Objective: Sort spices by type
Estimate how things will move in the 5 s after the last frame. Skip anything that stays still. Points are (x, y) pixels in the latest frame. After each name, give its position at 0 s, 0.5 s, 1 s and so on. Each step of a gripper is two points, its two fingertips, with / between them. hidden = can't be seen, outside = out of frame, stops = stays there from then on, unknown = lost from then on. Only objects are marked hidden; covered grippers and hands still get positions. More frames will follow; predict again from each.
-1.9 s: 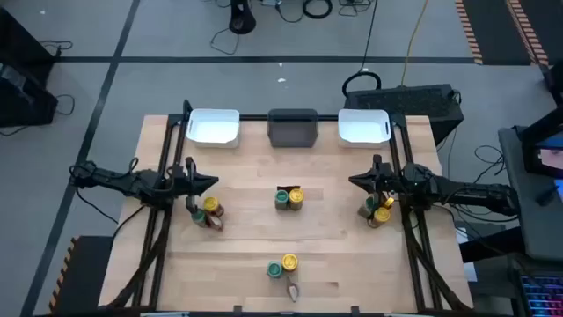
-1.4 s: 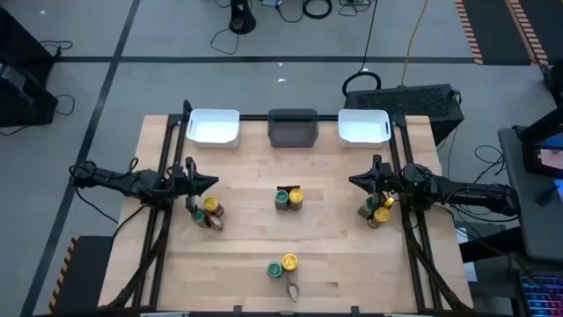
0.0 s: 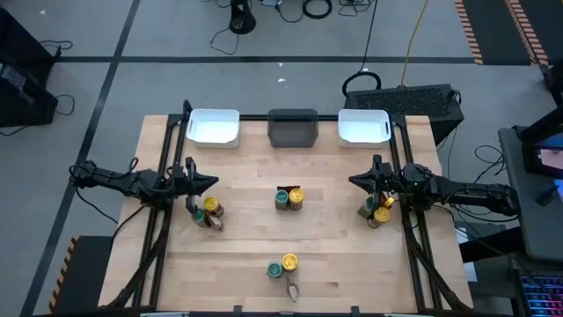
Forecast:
robot's left gripper: (220, 180)/(220, 180) (220, 180)/(220, 180) (220, 182)/(220, 183) (220, 183)/(220, 183) (219, 173)/(220, 178) (230, 174)/(231, 188) (222, 181)/(226, 194) (222, 184)/(226, 196) (218, 191)/(225, 205) (217, 187)/(224, 201) (212, 195)/(219, 208)
robot's right gripper: (349, 179)/(349, 179) (349, 179)/(349, 179) (350, 174)/(350, 174) (352, 168)/(352, 168) (345, 161)/(346, 156) (325, 179)/(325, 170) (315, 185)/(315, 175) stops

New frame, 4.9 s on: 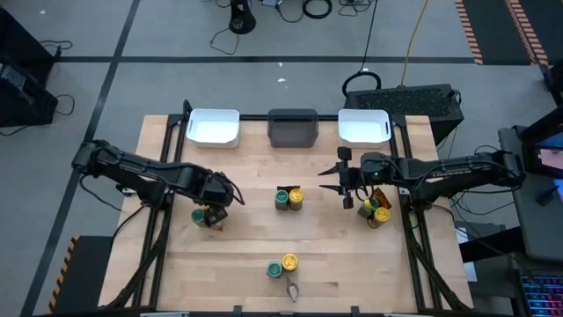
robot's left gripper: (210, 194)/(218, 207) (209, 199)/(217, 212) (210, 200)/(216, 211) (214, 192)/(220, 204) (220, 139)/(228, 150) (202, 109)/(212, 116) (202, 112)/(211, 119) (199, 113)/(210, 119) (200, 112)/(210, 119) (198, 108)/(211, 118) (209, 82)/(222, 94)

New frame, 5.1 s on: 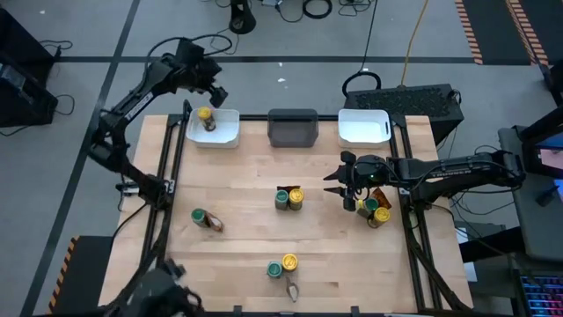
robot's left gripper: (219, 83)/(230, 96) (264, 127)/(266, 147) (290, 173)/(288, 197) (303, 188)/(302, 210) (305, 216)/(297, 237) (303, 236)/(300, 262) (307, 245)/(309, 271) (299, 243)/(303, 267) (294, 243)/(298, 266) (294, 249)/(296, 272) (292, 248)/(294, 271)

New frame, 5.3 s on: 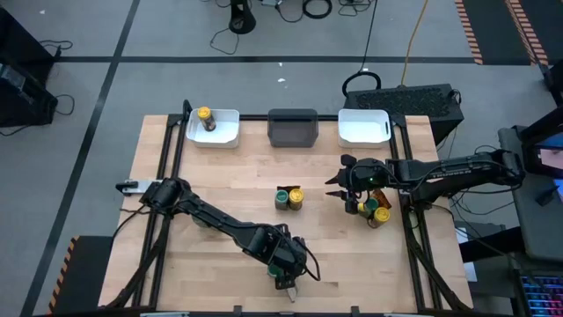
yellow-lidded spice jar: hidden hidden hidden hidden hidden (220, 105) (218, 113) (213, 125) (206, 128) stops
robot's left gripper: (292, 247)/(295, 270) (292, 250)/(294, 267) (297, 250)/(298, 266) (294, 217)/(295, 234) (260, 145)/(267, 161) (217, 100)/(229, 111) (211, 105)/(224, 112) (209, 120)/(221, 126) (200, 121)/(211, 126) stops

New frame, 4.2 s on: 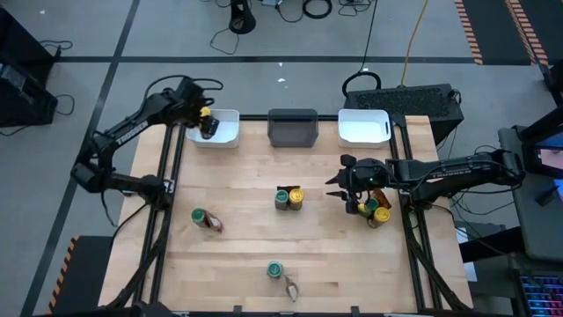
robot's left gripper: (198, 121)/(210, 126) (197, 119)/(209, 124) (197, 119)/(209, 123) (198, 127)/(210, 131) (198, 128)/(210, 132) (196, 126)/(212, 133) (193, 111)/(210, 117) (230, 104)/(241, 113) (287, 154)/(288, 179) (301, 174)/(302, 200) (301, 175)/(302, 200)
robot's right gripper: (325, 193)/(325, 184) (325, 193)/(325, 184) (325, 193)/(325, 184) (325, 193)/(325, 184) (325, 193)/(325, 184) (325, 193)/(325, 184) (325, 193)/(325, 184) (325, 193)/(325, 184) (331, 191)/(331, 183) (361, 208)/(363, 200) (384, 220)/(387, 213)

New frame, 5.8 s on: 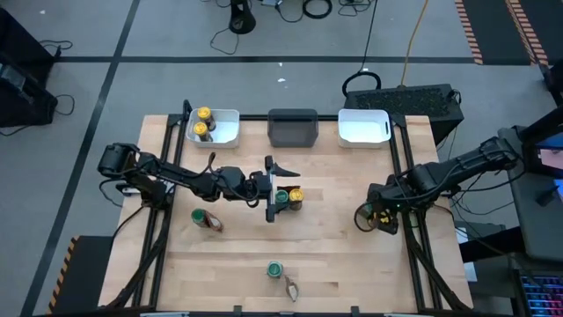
yellow-lidded spice jar: (379, 217) (379, 217) (379, 217) (379, 218) (378, 220) (370, 225) (347, 209) (310, 173) (279, 153) (274, 157) (274, 163)
robot's left gripper: (301, 175)/(302, 201) (301, 176)/(302, 201) (301, 176)/(302, 202) (301, 176)/(302, 202) (301, 176)/(302, 202) (301, 176)/(302, 202) (291, 168)/(294, 193) (263, 154)/(271, 177) (254, 152)/(261, 174) (250, 157)/(257, 178) (250, 157)/(257, 178)
robot's right gripper: (380, 222)/(384, 205) (380, 223)/(384, 206) (378, 221)/(383, 204) (380, 220)/(383, 208) (382, 225)/(385, 214) (373, 227)/(375, 215) (355, 210)/(354, 197) (318, 174)/(317, 161) (283, 151)/(283, 138) (280, 162)/(277, 151) (284, 165)/(281, 154)

